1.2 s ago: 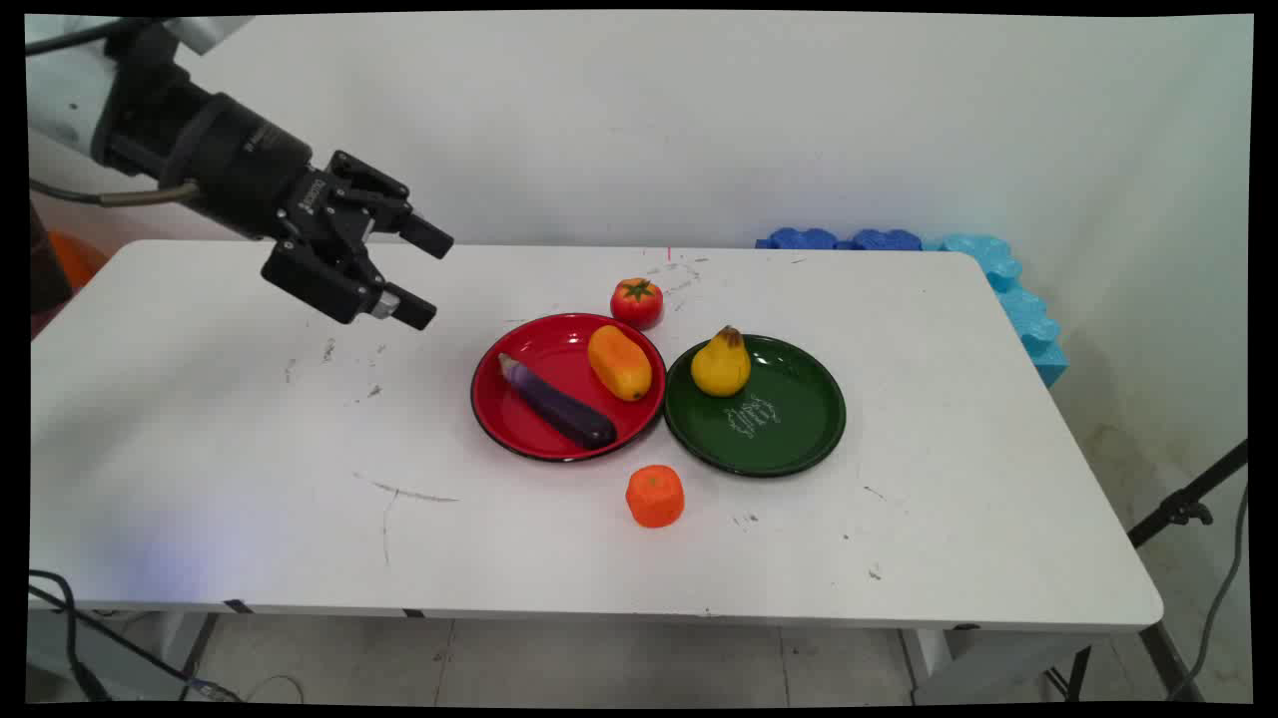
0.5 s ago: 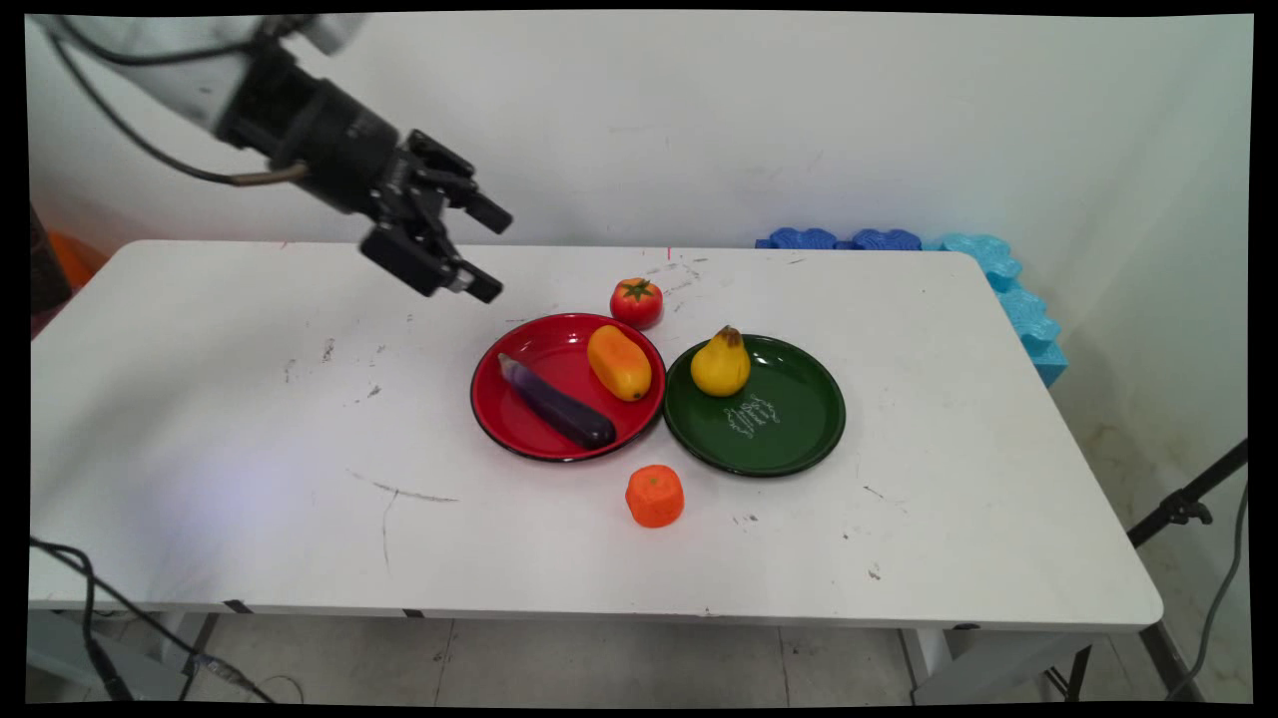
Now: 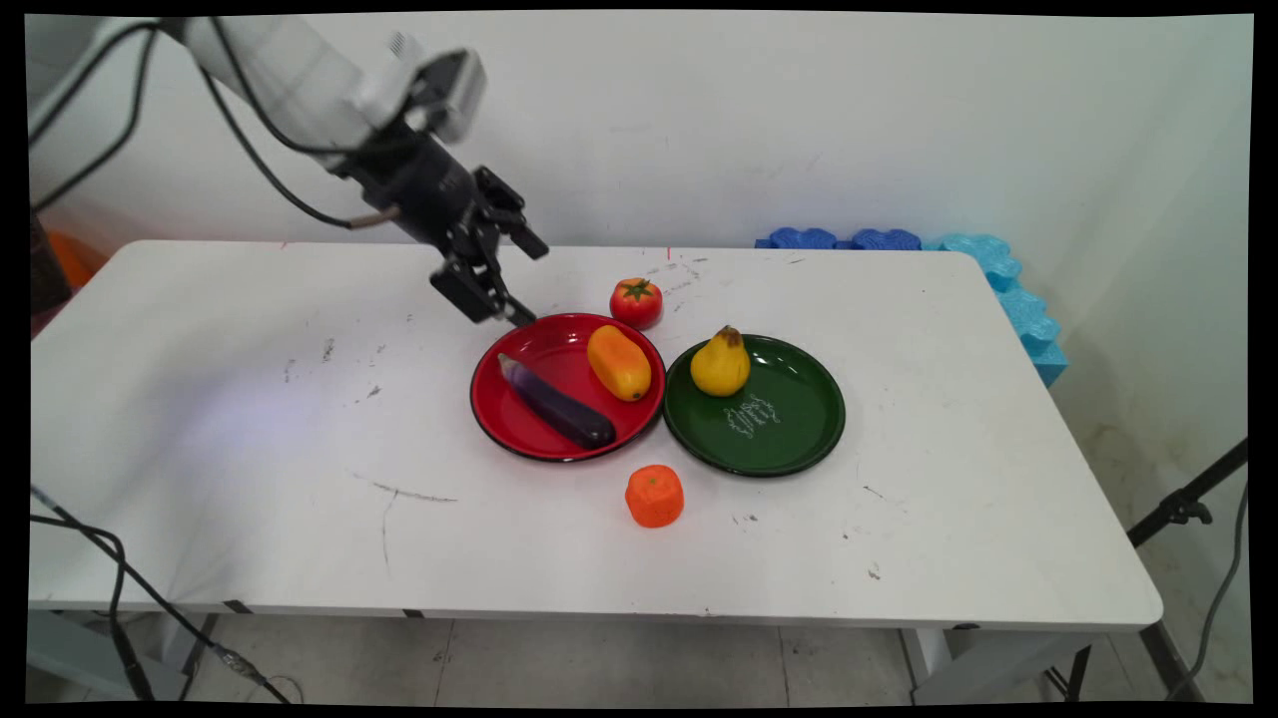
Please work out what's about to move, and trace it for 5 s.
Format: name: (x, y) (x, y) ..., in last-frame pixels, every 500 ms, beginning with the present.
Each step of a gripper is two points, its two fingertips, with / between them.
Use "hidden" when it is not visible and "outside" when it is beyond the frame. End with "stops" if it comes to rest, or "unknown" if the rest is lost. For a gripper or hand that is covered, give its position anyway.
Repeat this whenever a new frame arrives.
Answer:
purple eggplant: (559, 405) (559, 405) (559, 405) (562, 405) (565, 401) (576, 378) (591, 359) (605, 391) (615, 468) (625, 522) (643, 545)
black robot gripper: (529, 323)/(543, 253) (526, 372)/(551, 308) (524, 416)/(558, 357) (531, 423)/(562, 374) (537, 424)/(567, 383) (547, 401)/(574, 362) (564, 388)/(586, 344) (586, 426)/(600, 375) (606, 507)/(610, 453) (624, 564)/(621, 511) (643, 582)/(635, 531)

